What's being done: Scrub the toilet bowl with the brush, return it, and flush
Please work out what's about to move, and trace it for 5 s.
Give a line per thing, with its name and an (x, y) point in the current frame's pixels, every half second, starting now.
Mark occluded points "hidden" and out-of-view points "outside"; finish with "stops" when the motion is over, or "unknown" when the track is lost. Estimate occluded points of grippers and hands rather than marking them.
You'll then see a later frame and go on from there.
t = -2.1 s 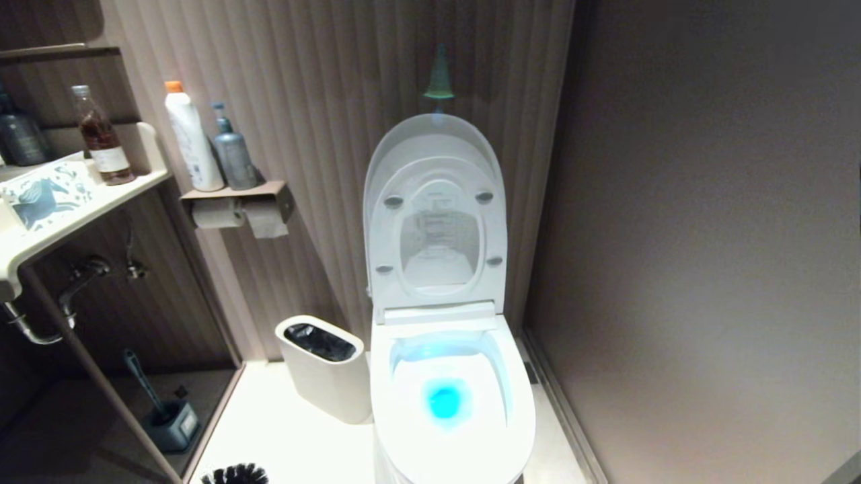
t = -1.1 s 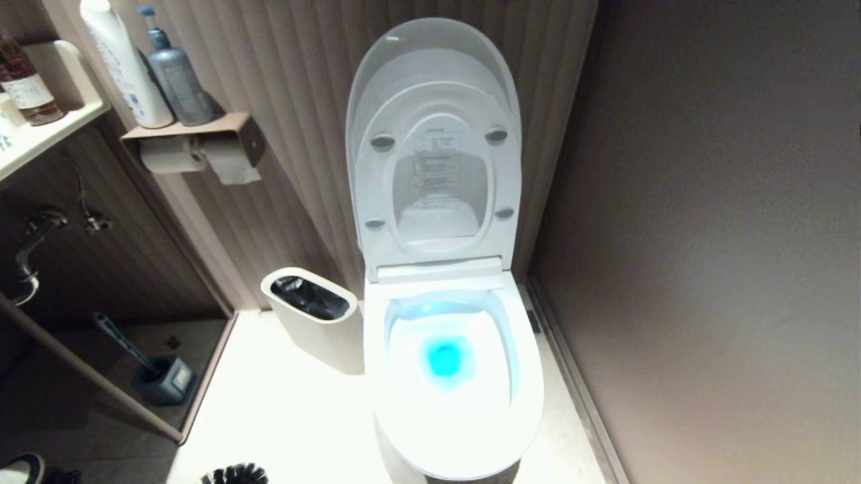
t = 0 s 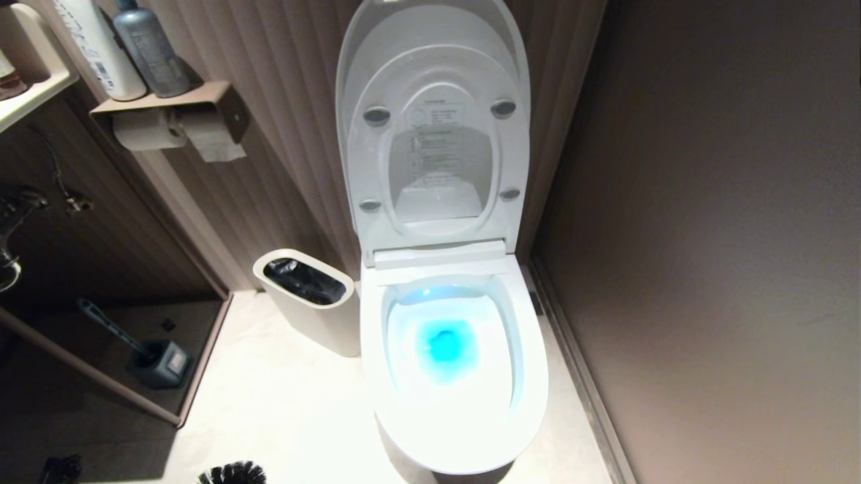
white toilet brush with black bristles: (231, 475) (231, 461) (299, 354) (372, 240) (395, 251) (405, 292) (406, 315) (387, 300) (397, 319) (429, 328) (461, 338)
robot's left gripper: outside outside (110, 244) (328, 144) (399, 203) (415, 248) (402, 258) (376, 247) (385, 273) (427, 304) (468, 312)

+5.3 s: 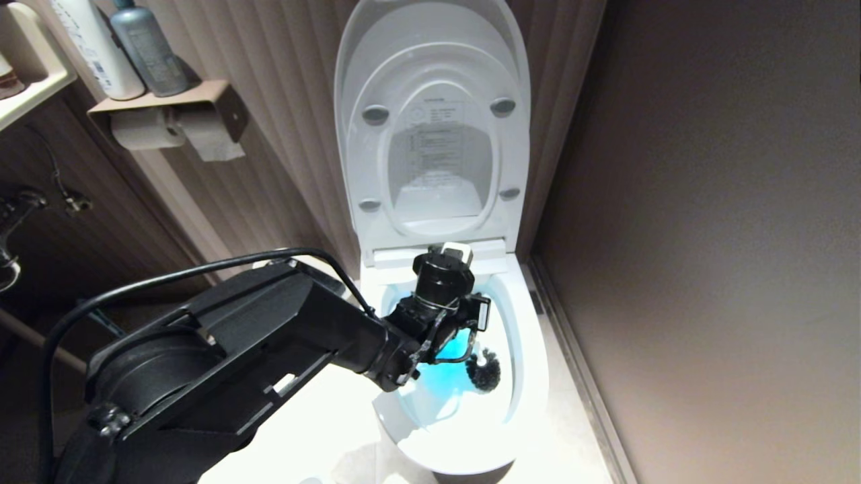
white toilet brush with black bristles: (478, 343) (446, 312) (422, 288) (430, 287) (452, 298) (471, 320) (484, 344) (470, 367) (425, 364) (382, 338) (374, 313)
robot's left gripper: (476, 290) (449, 267) (409, 238) (421, 235) (446, 245) (476, 256) (504, 282) (479, 312) (420, 318) (368, 307) (345, 280)

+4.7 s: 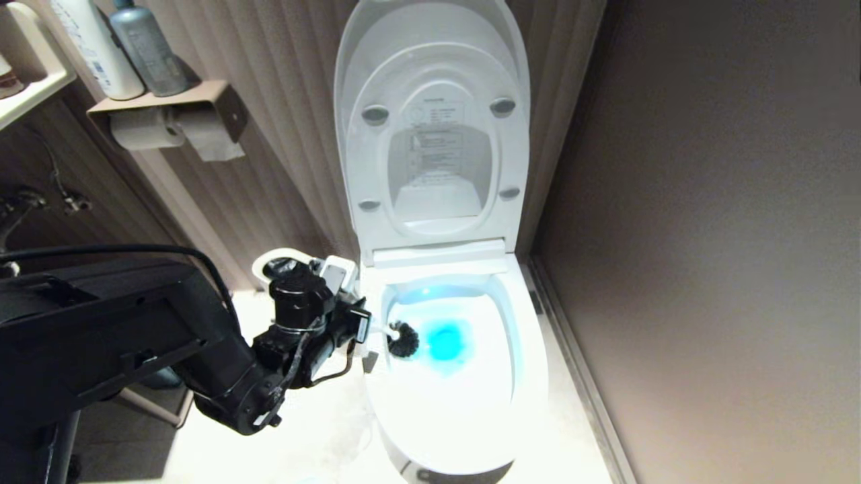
white toilet brush with black bristles: (374, 327) (374, 301) (392, 267) (345, 265) (207, 312) (120, 338) (96, 383) (99, 440) (194, 471) hidden (250, 481)
robot's left gripper: (350, 295) (350, 264) (363, 214) (304, 185) (131, 256) outside stops

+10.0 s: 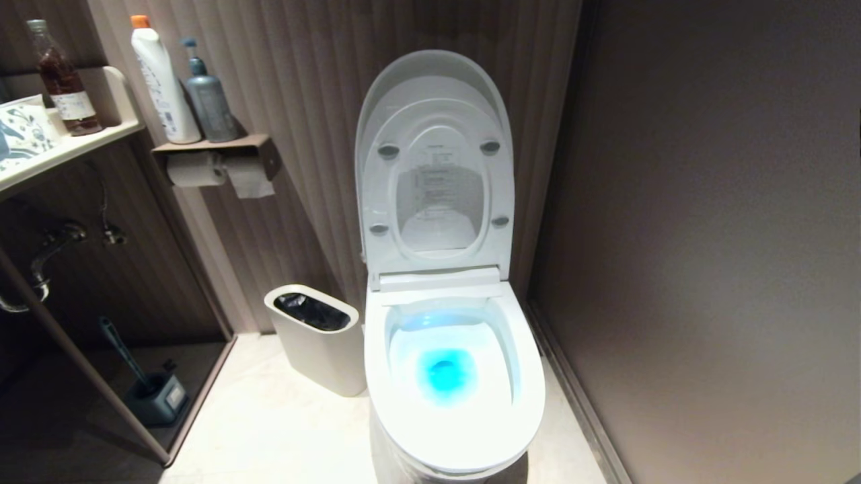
white toilet brush with black bristles: hidden hidden (156, 428) (232, 428) (262, 440) (250, 460) (251, 454) (253, 449) (258, 450) (261, 453) (265, 452)
robot's left gripper: outside outside (146, 395) (206, 367) (243, 386) (248, 431) (249, 431) (248, 411) (253, 412) (259, 421) (260, 416)

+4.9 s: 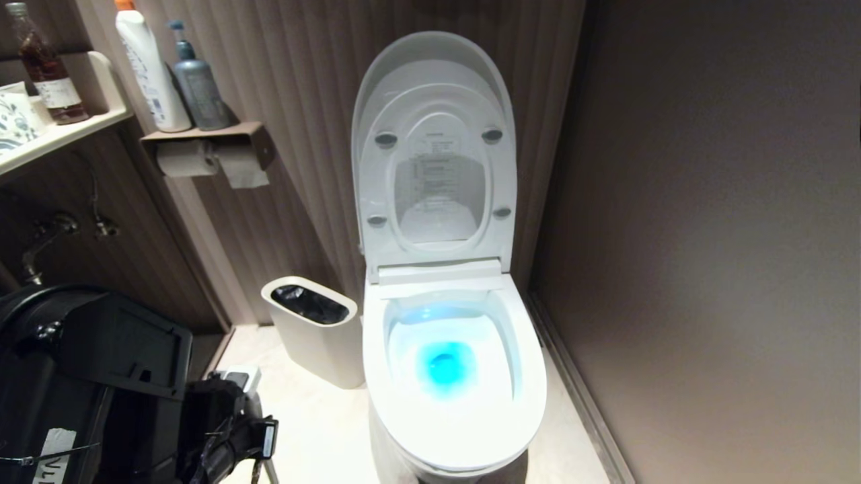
white toilet brush with black bristles: (265, 452) (266, 451) (270, 450) (271, 449) (274, 452) (276, 454) (274, 465) (272, 476) stops
robot's left gripper: (260, 416) (259, 415) (259, 411) (255, 401) (258, 405) (257, 399) (236, 407) (200, 363) (136, 283) (6, 292) outside

